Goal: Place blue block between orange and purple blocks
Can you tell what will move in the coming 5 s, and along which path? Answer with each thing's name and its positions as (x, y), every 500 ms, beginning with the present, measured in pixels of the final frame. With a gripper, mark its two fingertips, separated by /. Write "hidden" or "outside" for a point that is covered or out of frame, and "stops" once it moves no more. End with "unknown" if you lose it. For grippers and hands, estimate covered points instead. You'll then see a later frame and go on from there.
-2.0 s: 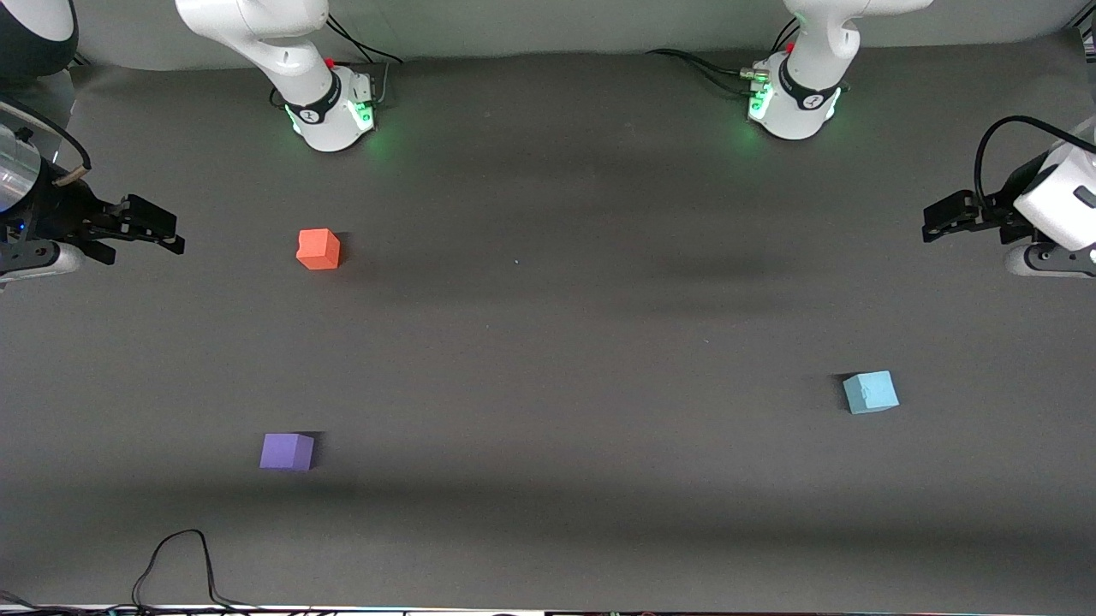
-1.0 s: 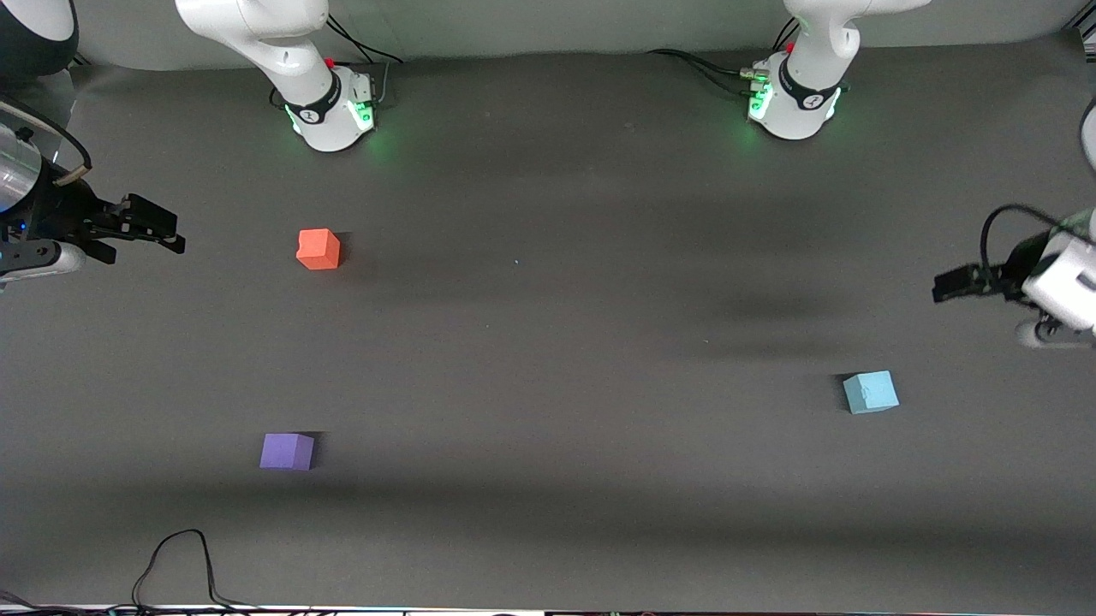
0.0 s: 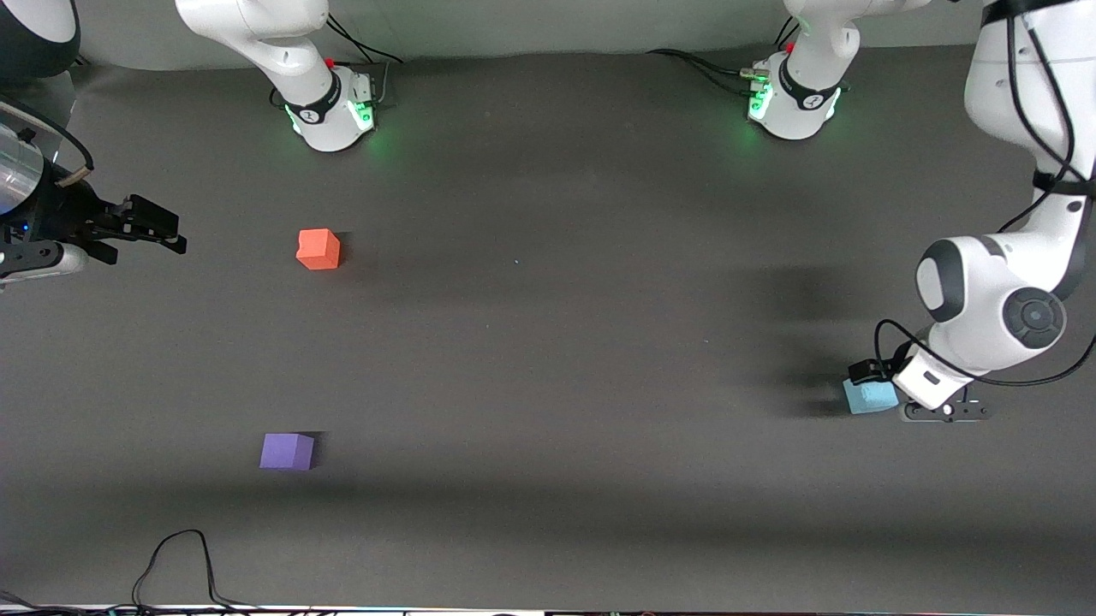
light blue block: (870, 392) (870, 392) (872, 395) (895, 368) (796, 347) hidden (524, 274) (519, 294) hidden (519, 294) (519, 294)
robot's left gripper: (856, 380)/(906, 379) (845, 386)/(887, 386) (854, 390)/(882, 389) (882, 358)/(913, 357) (751, 332)/(783, 328) (551, 270)/(582, 267) (496, 275)/(522, 275) (504, 288)/(528, 288) (496, 293)/(540, 290) (654, 369)/(708, 357) (847, 351)/(903, 347)
robot's right gripper: (119, 257)/(182, 248) (119, 257)/(182, 248) (119, 257)/(182, 248) (119, 257)/(182, 248) (120, 257)/(183, 248) (122, 259)/(185, 249) (122, 259)/(185, 250) (123, 259)/(185, 250) (122, 259)/(185, 250) (128, 259)/(191, 249) (212, 244)/(274, 235)

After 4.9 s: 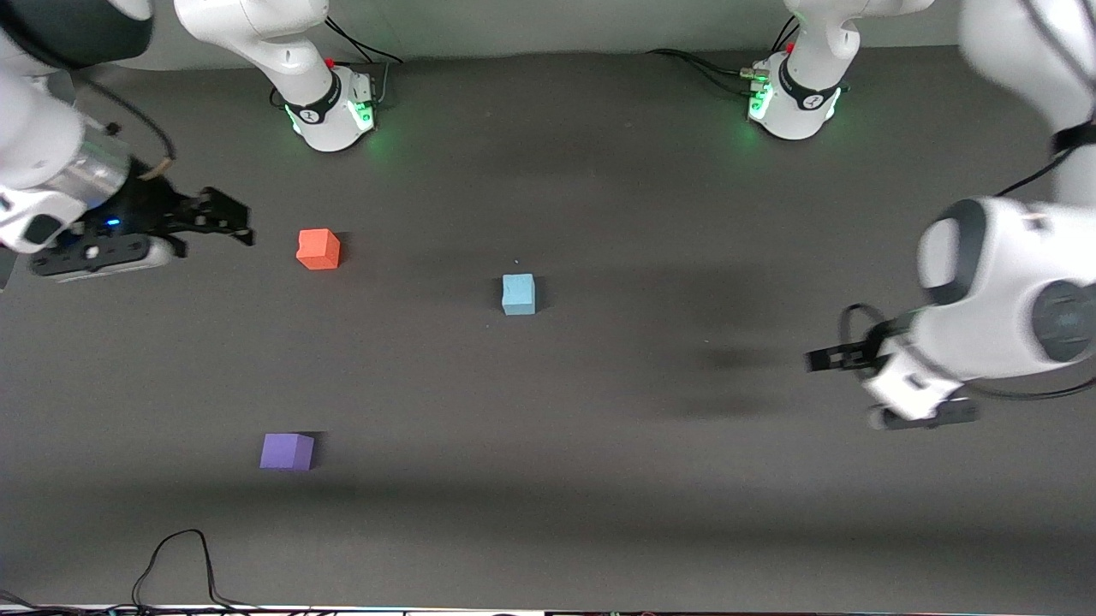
light blue block: (519, 294) (519, 294) (519, 294) (519, 294) (519, 294) (519, 294) (519, 294) (519, 294) (519, 291) (484, 287) (401, 281)
robot's left gripper: (809, 364)/(864, 357) (905, 302)/(971, 301) (954, 256)/(1027, 257) (940, 245)/(1014, 248) stops
robot's right gripper: (183, 251)/(245, 240) (344, 211)/(408, 206) (446, 200)/(506, 198) (487, 234)/(541, 231) (495, 272)/(542, 271) (498, 298)/(541, 298) (497, 299)/(540, 299) (496, 295)/(536, 295) (506, 296)/(530, 297) (473, 285)/(502, 286) (388, 276)/(423, 276)

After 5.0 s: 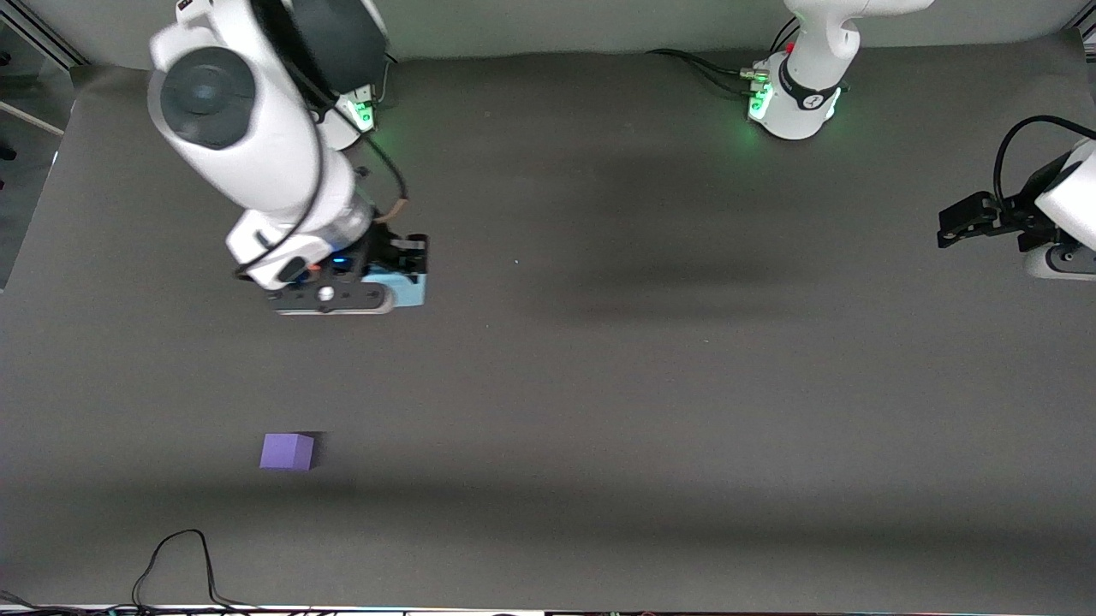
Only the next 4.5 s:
light blue block: (392, 281) (273, 289) (195, 294) (212, 308) (269, 329) (301, 342) stops
robot's right gripper: (379, 276)/(414, 276) (264, 280)/(301, 279) (173, 302)/(206, 300) (194, 309)/(225, 306) (263, 335)/(289, 333) (288, 341)/(311, 340) (298, 351)/(320, 350) (277, 355)/(315, 349) (220, 342)/(267, 333) (160, 275)/(218, 260)

